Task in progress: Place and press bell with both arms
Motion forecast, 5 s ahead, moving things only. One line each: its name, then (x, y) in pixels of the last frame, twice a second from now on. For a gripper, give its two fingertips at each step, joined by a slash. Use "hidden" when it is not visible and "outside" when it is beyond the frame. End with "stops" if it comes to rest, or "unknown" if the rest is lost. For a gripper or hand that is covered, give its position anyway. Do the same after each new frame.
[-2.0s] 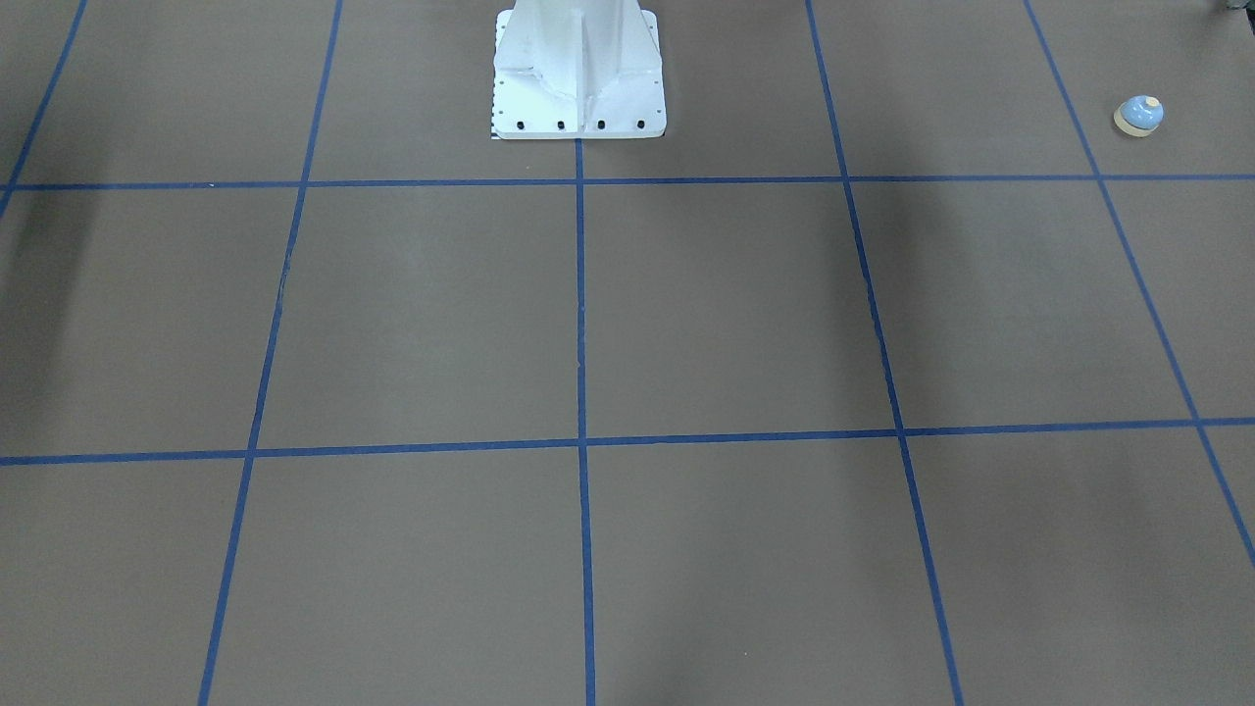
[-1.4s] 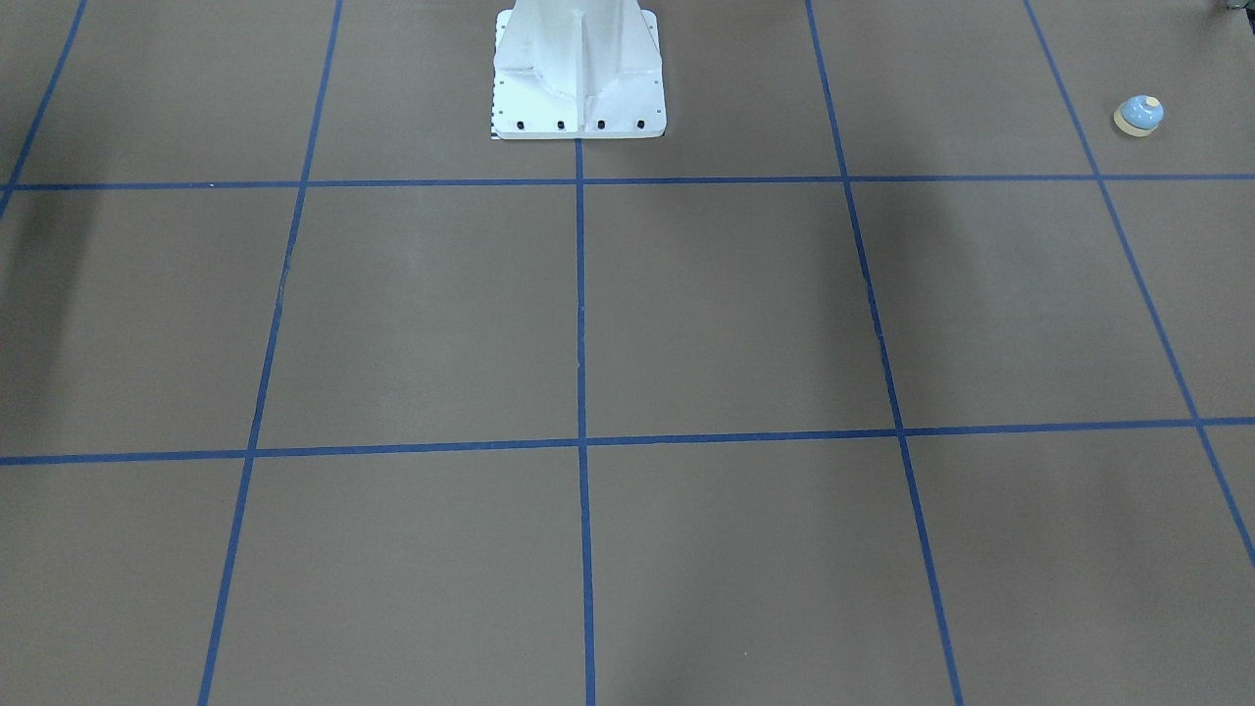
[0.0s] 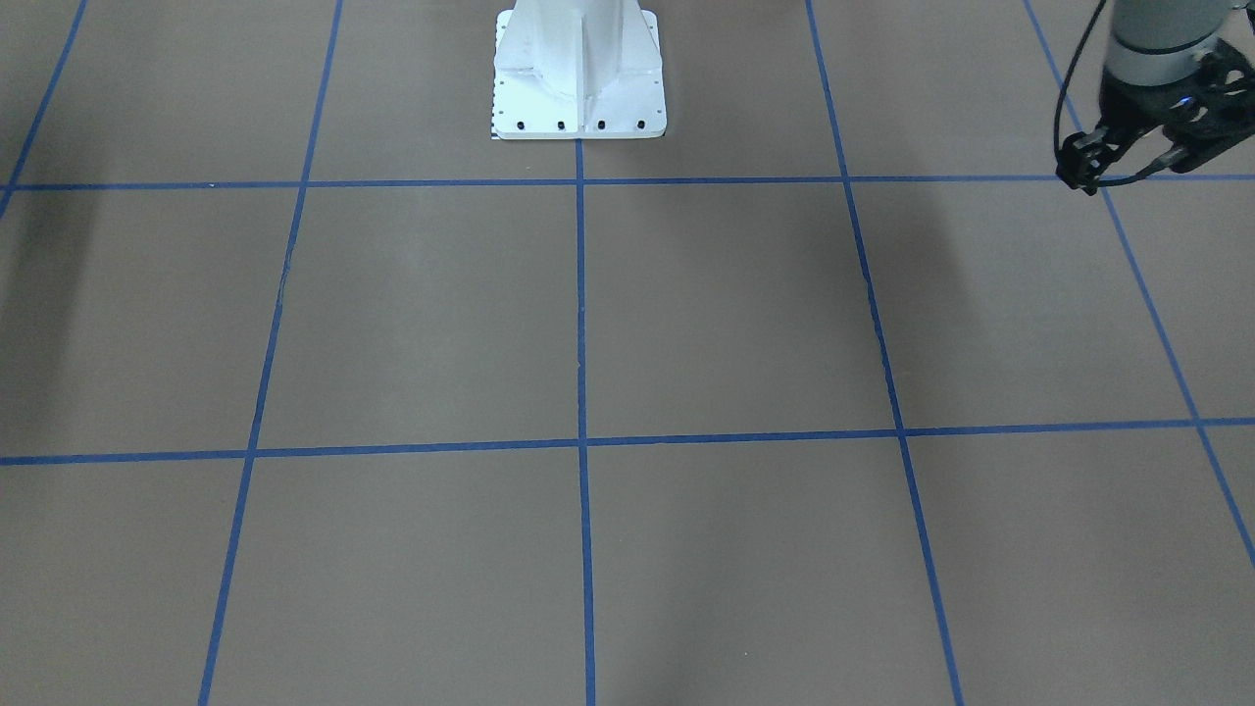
robot's left gripper: (1163, 142)/(1086, 190) (1108, 106)/(1067, 171) (1137, 65)/(1133, 131) (1132, 63)/(1146, 119) (1152, 87)/(1166, 137) (1143, 92)/(1156, 140) (1137, 91)/(1151, 137) (1132, 94)/(1145, 139) (1130, 91)/(1143, 135) (1139, 94)/(1151, 137) (1144, 97)/(1155, 135)

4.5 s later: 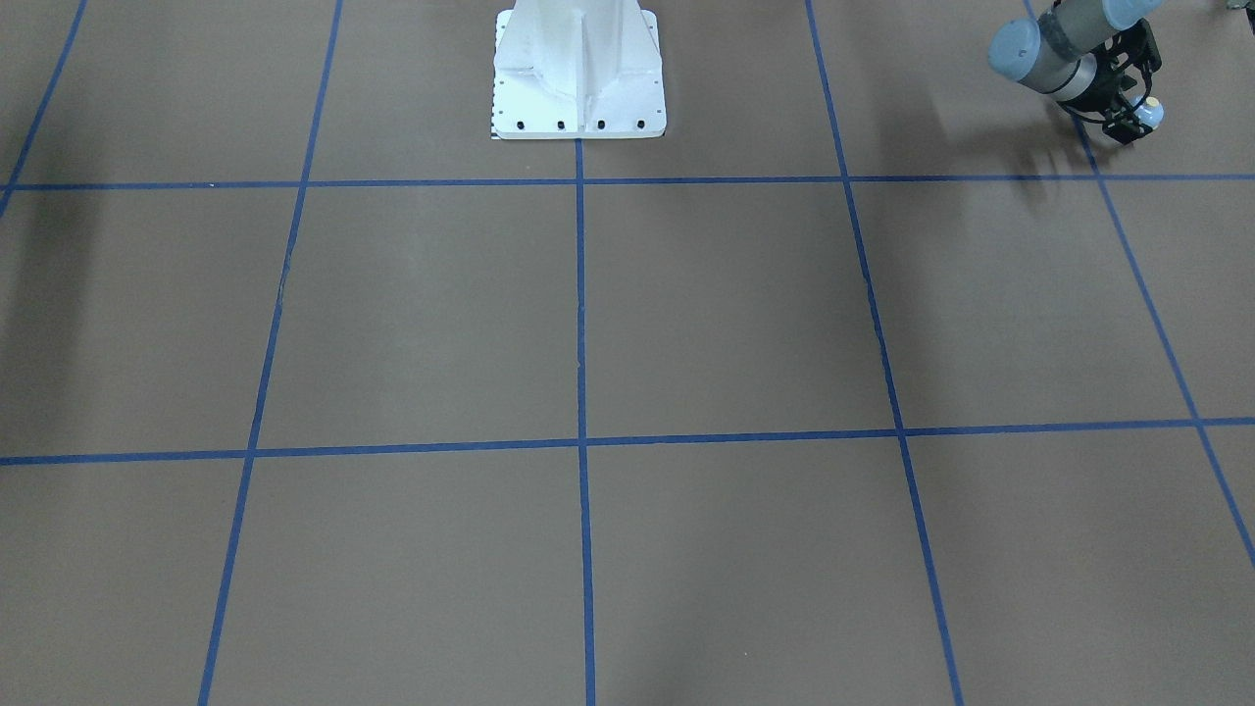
small light blue bell: (1141, 116) (1151, 103) (1161, 90) (1153, 57) (1133, 9) (1131, 63) (1131, 127) (1132, 238) (1041, 327) (923, 395) (770, 415)
robot's left gripper: (1138, 93)/(1151, 137) (1143, 96)/(1156, 136) (1158, 90)/(1166, 121) (1163, 45)/(1171, 79) outside/(1136, 29) (1125, 16)/(1119, 59) (1148, 124)/(1133, 169) (1163, 246)/(1121, 285) (1066, 368)/(1007, 386) (915, 437)/(854, 431) (760, 442)/(703, 427)

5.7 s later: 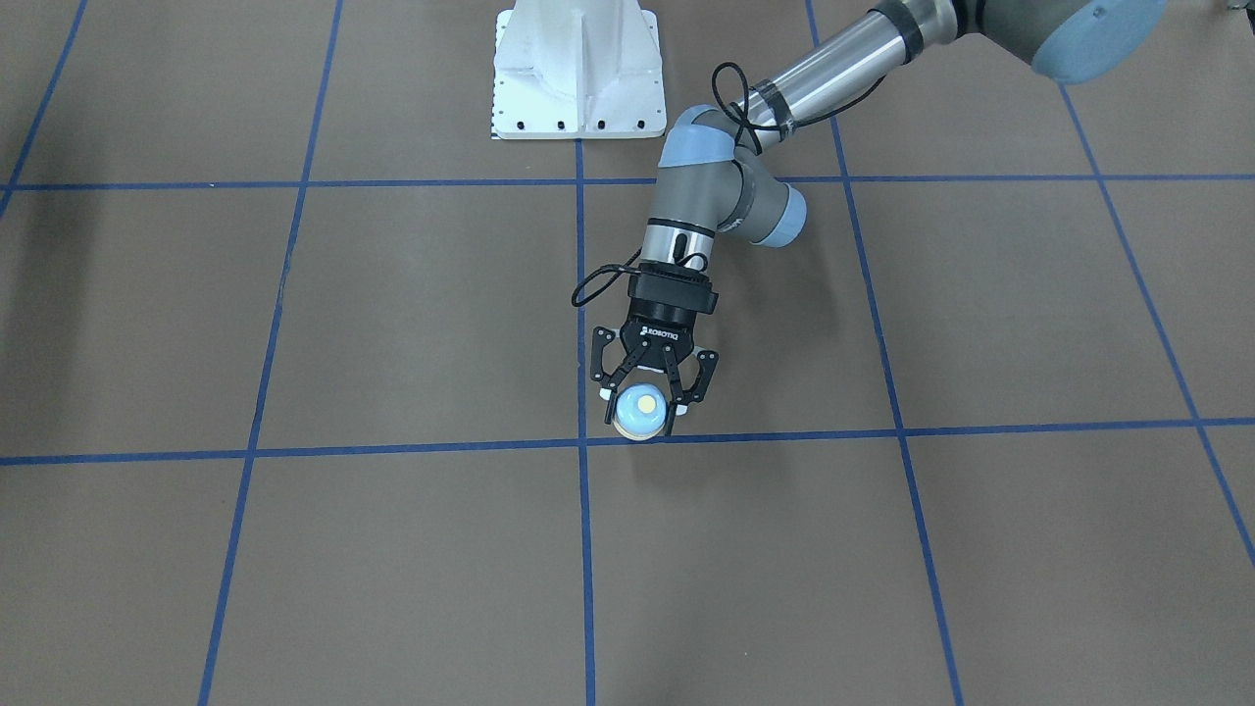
small light blue bell: (639, 412) (598, 421) (587, 426) (578, 431) stops
robot's left gripper: (656, 435)/(604, 424) (614, 445)/(564, 433) (605, 449)/(555, 436) (597, 453)/(549, 441) (597, 452)/(546, 438) (600, 447)/(531, 427) (605, 480)/(531, 452) (740, 563)/(660, 531) (992, 588)/(908, 555) (1224, 554)/(1131, 520) outside/(1243, 393)
robot's right gripper: outside outside outside outside outside outside outside outside outside (165, 365)/(69, 379) (306, 363)/(215, 374)

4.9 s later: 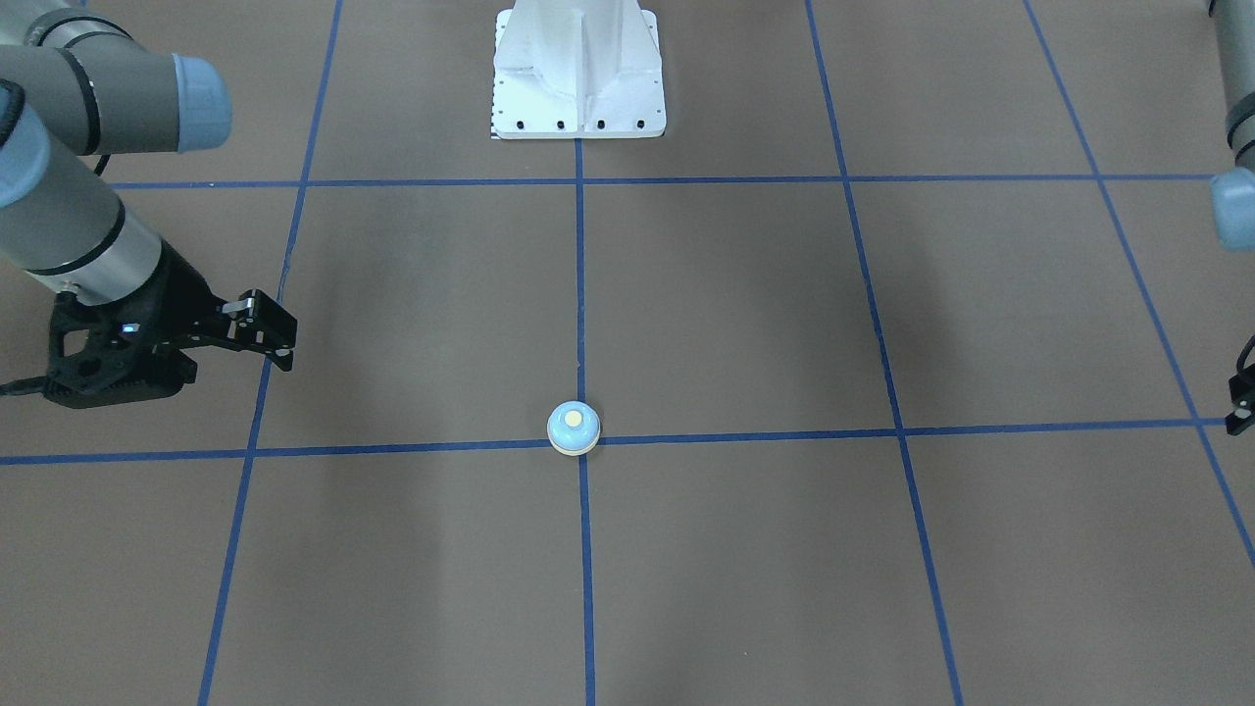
robot's left gripper: outside/(1229, 432) outside/(1244, 294) outside/(1240, 265) stops
robot's right gripper: (280, 364)/(187, 376) (391, 380)/(303, 388) (517, 415)/(454, 418) (554, 415)/(553, 415) (575, 417)/(575, 417) (574, 421)/(574, 421) (575, 428)/(575, 428) (574, 432)/(574, 432) (573, 430)/(573, 430) (573, 431)/(573, 431) (590, 423)/(590, 423)

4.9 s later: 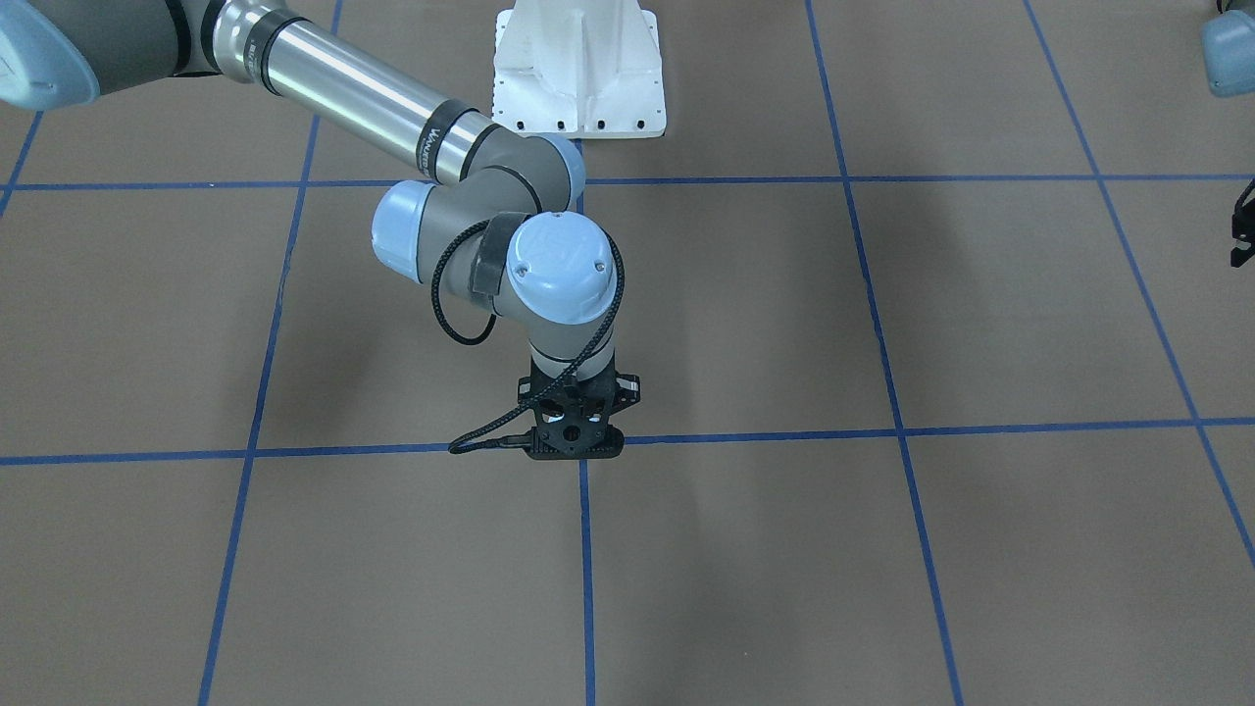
robot's left gripper: outside/(1237, 265) outside/(1236, 263) outside outside outside outside stops
robot's right gripper: (586, 428)/(586, 428) (555, 389)/(526, 390) (316, 330)/(222, 343) outside outside outside outside stops

